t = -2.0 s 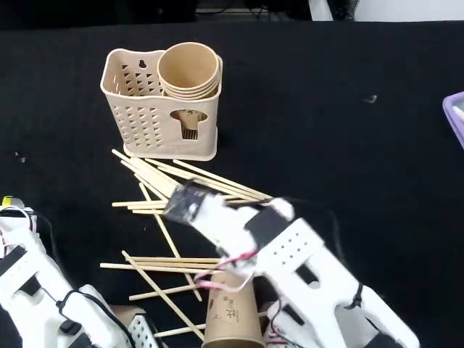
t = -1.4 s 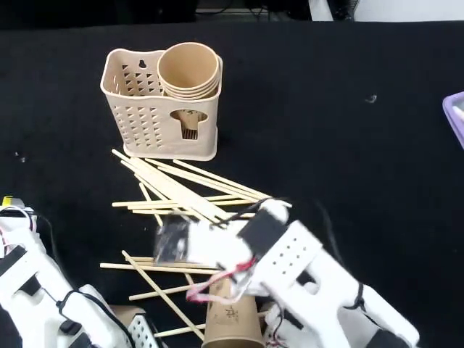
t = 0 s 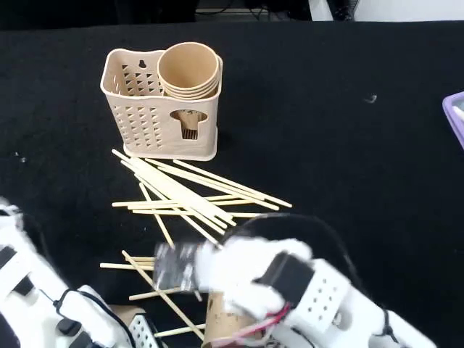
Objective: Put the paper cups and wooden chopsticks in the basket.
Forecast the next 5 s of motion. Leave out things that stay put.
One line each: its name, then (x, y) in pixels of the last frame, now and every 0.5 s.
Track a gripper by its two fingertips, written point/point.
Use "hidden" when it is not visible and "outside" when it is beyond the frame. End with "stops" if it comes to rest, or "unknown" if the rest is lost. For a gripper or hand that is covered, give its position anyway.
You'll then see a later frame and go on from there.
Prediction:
brown paper cup: (232, 312) (232, 312) (232, 312) (232, 312) (232, 312) (232, 312) (230, 313) (226, 314) (220, 294) (184, 175) (159, 84)
wooden chopstick: (225, 321) (225, 321) (225, 321) (225, 321) (225, 321) (225, 321) (229, 323) (232, 326) (237, 328) (241, 328) (241, 328)
left gripper: (12, 217)/(16, 207) (88, 198)/(105, 192) (176, 231)/(183, 240) (219, 282)/(214, 303) (225, 308)/(223, 333) (225, 321)/(224, 343) (221, 323)/(219, 340) (216, 324)/(214, 335) (204, 302)/(204, 307) (151, 178)/(159, 184) (122, 80)/(131, 86)
right gripper: (216, 276)/(222, 250) (311, 210)/(325, 202) (368, 210)/(382, 212) (383, 219)/(394, 223) (388, 213)/(396, 217) (389, 212)/(397, 216) (389, 212)/(397, 216) (389, 212)/(397, 216) (388, 212)/(396, 216) (383, 209)/(391, 213) (375, 205)/(383, 208)

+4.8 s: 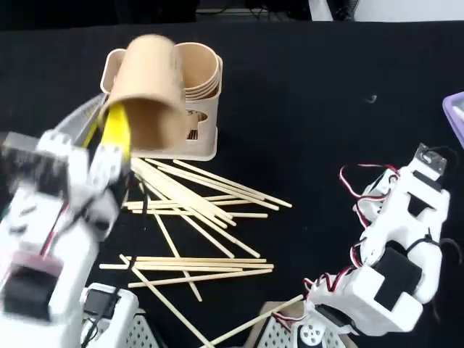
brown paper cup: (147, 93) (176, 70) (186, 62) (188, 73) (188, 76) stops
wooden chopstick: (178, 201) (178, 201) (178, 201) (178, 201) (178, 201) (178, 201) (178, 201) (178, 201) (178, 203) (177, 207) (176, 212)
wooden chopstick: (193, 204) (193, 204) (193, 204) (193, 204) (193, 204) (193, 204) (193, 204) (193, 204) (193, 206) (193, 211) (192, 215)
left gripper: (106, 94)/(116, 103) (145, 58)/(153, 62) (157, 49)/(165, 54) (140, 37)/(157, 27) (69, 70)/(90, 58) (49, 143)/(65, 131) (79, 203)/(89, 193) (83, 204)/(94, 194) (84, 205)/(95, 195) (81, 206)/(91, 196) (77, 208)/(86, 198)
right gripper: (376, 205)/(385, 209) (372, 204)/(381, 207) (372, 204)/(381, 207) (370, 203)/(379, 207) (363, 202)/(373, 205) (328, 201)/(340, 199) (285, 216)/(297, 206) (268, 227)/(279, 214) (250, 233)/(261, 217) (231, 231)/(243, 212) (212, 230)/(225, 207)

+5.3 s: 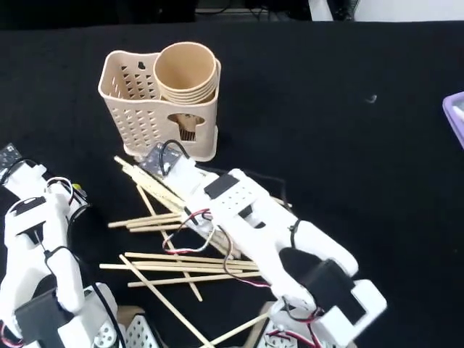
wooden chopstick: (173, 196) (186, 208) (190, 215) (190, 215) (190, 215) (189, 214) (187, 210) (186, 205) (185, 203) (188, 203) (194, 204)
wooden chopstick: (175, 215) (176, 213) (176, 213) (176, 213) (176, 214) (178, 213) (182, 211) (185, 208) (187, 206) (190, 206) (196, 207)
wooden chopstick: (178, 208) (184, 234) (185, 241) (185, 254) (185, 255) stops
wooden chopstick: (192, 217) (194, 219) (194, 218) (194, 218) (194, 217) (193, 217) (193, 215) (192, 213) (192, 211) (191, 207) (189, 202)
right gripper: (200, 229)/(215, 204) (215, 238)/(226, 220) (225, 242)/(234, 226) (229, 241)/(238, 224) (210, 239)/(222, 216) (188, 236)/(202, 209) (194, 233)/(206, 212) (201, 231)/(209, 215) (204, 228)/(211, 213) (204, 223)/(210, 210) (204, 218)/(209, 208)

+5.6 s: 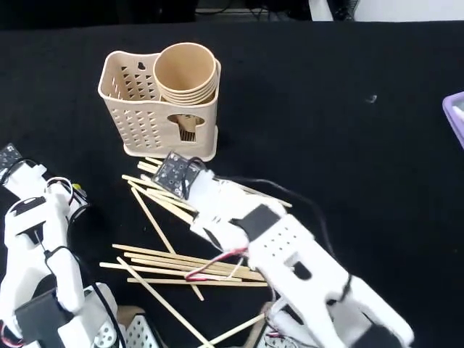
wooden chopstick: (201, 205) (161, 113) (125, 35) (106, 25) (119, 50) (129, 89) stops
wooden chopstick: (202, 207) (162, 115) (127, 35) (108, 25) (125, 49) (148, 86) (134, 90) stops
wooden chopstick: (232, 183) hidden (232, 183) (232, 183) (232, 183) (232, 183) (232, 183) (232, 183) (232, 197) (232, 204) (232, 204)
wooden chopstick: (205, 179) (205, 179) (205, 179) (205, 179) (205, 179) (205, 179) (205, 179) (205, 179) (206, 188) (206, 194) (206, 194)
wooden chopstick: (218, 189) (218, 189) (218, 189) (218, 189) (218, 189) (218, 189) (218, 189) (218, 189) (220, 199) (221, 205) (221, 205)
right gripper: (204, 212)/(208, 206) (159, 117)/(167, 110) (102, 12)/(117, 8) (76, 3)/(91, 1) (103, 17)/(117, 10) (166, 47)/(186, 35) (213, 120)/(231, 110) (246, 210)/(264, 194) (248, 216)/(262, 201) (245, 224)/(258, 207) (237, 230)/(253, 210)

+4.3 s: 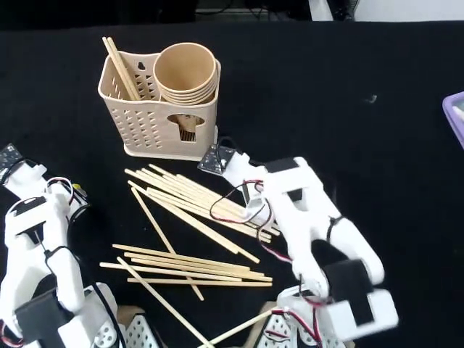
wooden chopstick: (232, 204) (232, 204) (226, 207) (218, 210) (208, 206) (181, 198) (207, 216) (207, 216) hidden hidden hidden
wooden chopstick: (206, 194) (206, 194) (201, 194) (197, 197) (186, 195) (149, 183) (184, 202) stops
wooden chopstick: (221, 205) (221, 205) (215, 203) (206, 205) (196, 207) (169, 191) (203, 221) (203, 221) hidden hidden (186, 206)
wooden chopstick: (186, 197) (186, 197) (185, 196) (185, 197) (178, 204) (158, 209) (175, 234) (172, 241) (169, 247) stops
right gripper: (249, 219)/(260, 204) (239, 231)/(254, 212) (232, 228)/(245, 209) (225, 227)/(234, 213) (217, 227)/(224, 217) (194, 225)/(201, 216) (207, 245)/(217, 229) (202, 249)/(216, 225) (185, 241)/(201, 217) (179, 228)/(194, 206) (179, 210)/(192, 193)

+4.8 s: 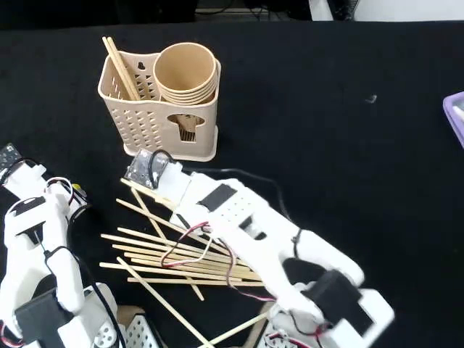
wooden chopstick: (184, 200) (185, 198) (185, 198) (187, 196) (172, 176) (152, 136) (133, 71) (119, 46) (105, 22) (120, 40) (128, 96)
wooden chopstick: (187, 208) (185, 204) (185, 204) (188, 199) (172, 179) (153, 138) (135, 73) (121, 48) (107, 23) (122, 41) (138, 91)
right gripper: (181, 219)/(194, 200) (176, 197)/(188, 183) (181, 212)/(195, 193) (184, 203)/(191, 194) (173, 184)/(179, 176) (154, 142)/(160, 135) (123, 67)/(134, 59) (102, 34)/(113, 30) (81, 0)/(93, 0) (88, 3)/(101, 0) (104, 4)/(129, 0)

